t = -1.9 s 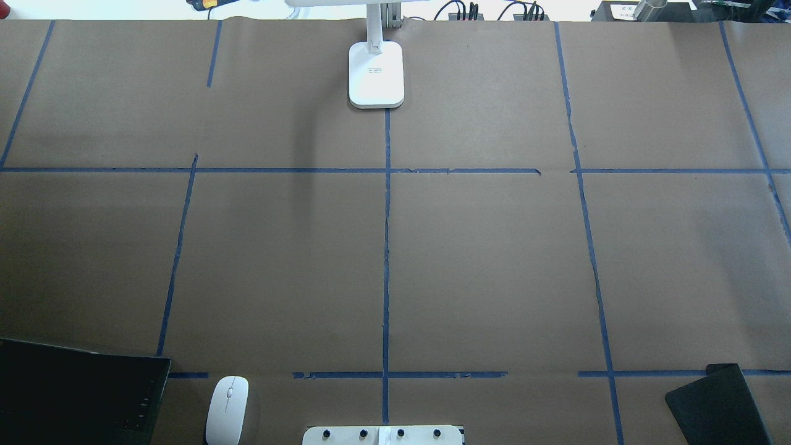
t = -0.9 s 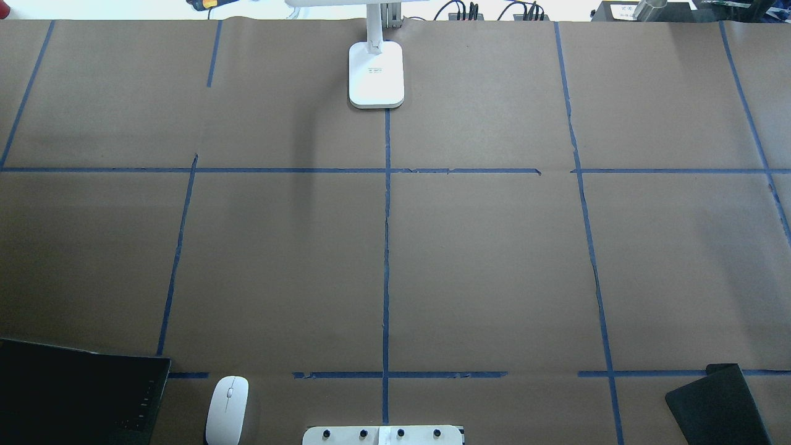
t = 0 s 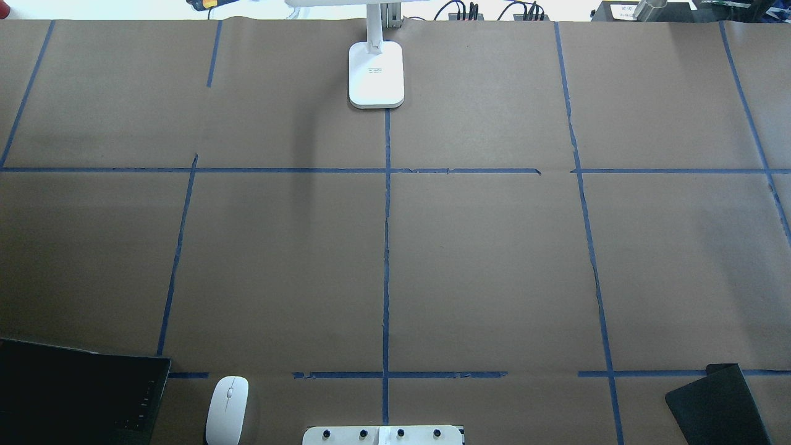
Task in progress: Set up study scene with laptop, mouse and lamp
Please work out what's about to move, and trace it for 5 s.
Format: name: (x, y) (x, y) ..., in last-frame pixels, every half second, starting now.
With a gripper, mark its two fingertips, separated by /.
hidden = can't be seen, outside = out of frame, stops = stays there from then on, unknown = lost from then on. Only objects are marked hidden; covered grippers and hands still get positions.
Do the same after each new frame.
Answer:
robot's left gripper: outside outside outside outside outside outside outside outside outside/(30, 298) outside/(33, 308) outside/(34, 314)

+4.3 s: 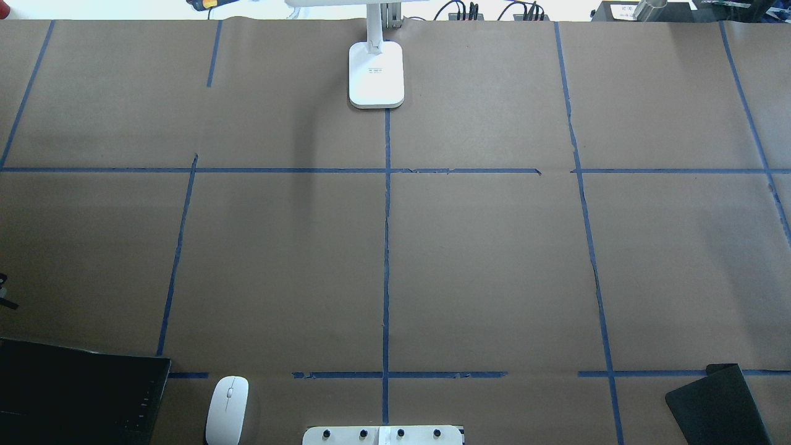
grey open laptop: (74, 400) (74, 400) (74, 400) (73, 405) (72, 410) (90, 377) (129, 303) (198, 207) (258, 190) (292, 189) (316, 188)
robot's left gripper: outside/(33, 305) outside/(34, 312) outside/(30, 318) (14, 349)/(19, 342) (23, 341)/(24, 338) (23, 302)/(24, 299) (74, 201)/(75, 199) (161, 124)/(162, 122) (239, 122)/(240, 120) (292, 123)/(292, 121) (314, 132)/(314, 123)

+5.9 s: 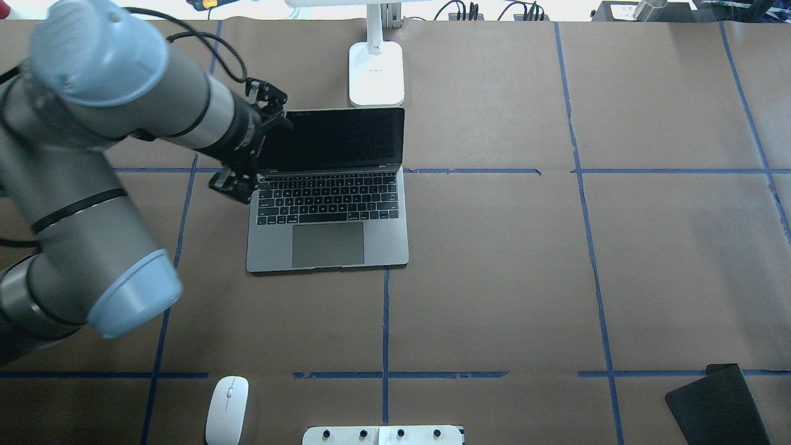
black mouse pad: (719, 413) (719, 413) (719, 413) (719, 413) (719, 413) (719, 413) (719, 413) (709, 412) (664, 399) (594, 356) (506, 261)
robot's left gripper: (267, 190)/(287, 136) (241, 208)/(269, 154) (209, 225)/(246, 177) (180, 238)/(223, 195) (176, 240)/(219, 197) (175, 241)/(218, 197) (174, 241)/(218, 198) (174, 241)/(218, 198) (174, 241)/(217, 197) (166, 244)/(211, 198) (163, 245)/(208, 199)
robot's right gripper: outside outside (747, 272)/outside (718, 315)/(765, 317) (714, 348)/(757, 350) (725, 370)/(764, 370) (721, 378)/(757, 377) (731, 379)/(736, 379) (697, 364)/(697, 364) (597, 293)/(598, 293) (529, 218)/(529, 218)

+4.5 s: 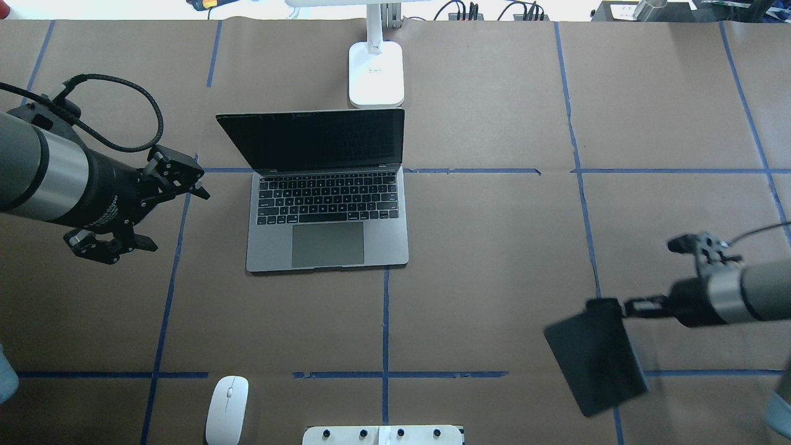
black mouse pad: (596, 358) (508, 263) (479, 232) (467, 220) stops
robot's left gripper: (166, 244)/(211, 198) (163, 245)/(208, 199) (162, 245)/(207, 199) (158, 267)/(207, 227) (163, 335)/(222, 320) (180, 379)/(234, 389) (207, 387)/(257, 397) (213, 389)/(261, 396) (211, 394)/(258, 400) (213, 402)/(261, 408) (215, 403)/(261, 409)
robot's right gripper: (600, 295)/(600, 295) (530, 219)/(531, 219) (502, 189)/(503, 189) (493, 175)/(512, 186) (526, 154)/(560, 177) (611, 172)/(648, 193) (633, 177)/(670, 199) stops

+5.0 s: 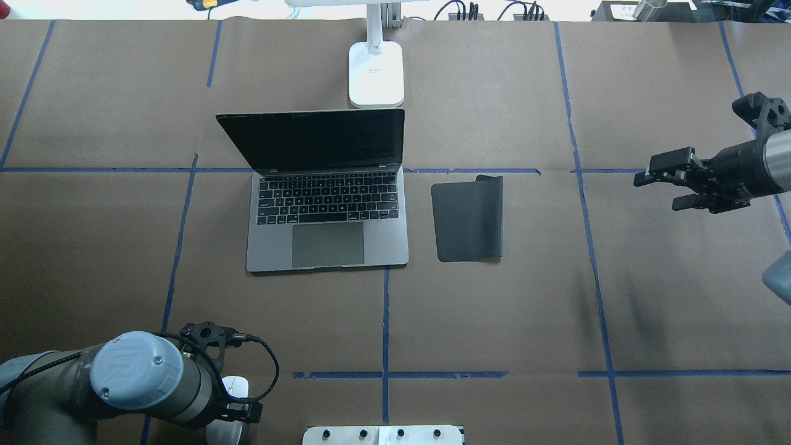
white computer mouse: (227, 412) (232, 410) (259, 398) (329, 361) (413, 315) (465, 265) (508, 221) (496, 214) (484, 207) (478, 209) (472, 212)
robot's left gripper: (215, 403)/(261, 409) (228, 405)/(259, 409) (256, 389)/(288, 394) (336, 348)/(367, 356) (408, 311)/(440, 317) (477, 252)/(509, 256) (493, 195)/(523, 196) (480, 193)/(510, 194) (471, 205)/(501, 206) (465, 201)/(494, 202) (455, 208)/(485, 208)

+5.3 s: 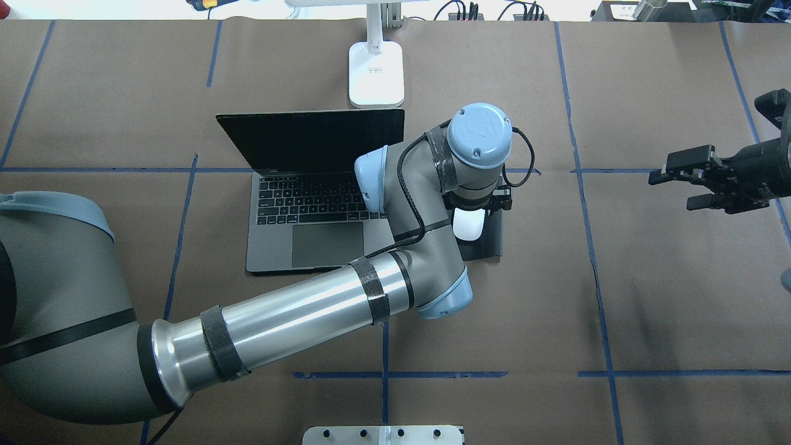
robot's left gripper: (447, 210)/(491, 210) (448, 213)/(494, 212) (391, 234)/(439, 234) (288, 240)/(337, 247) (127, 225)/(174, 243) outside outside outside outside outside outside
robot's right gripper: (651, 180)/(687, 203) (655, 178)/(691, 201) (671, 177)/(709, 200) (731, 180)/(773, 196) outside outside outside stops

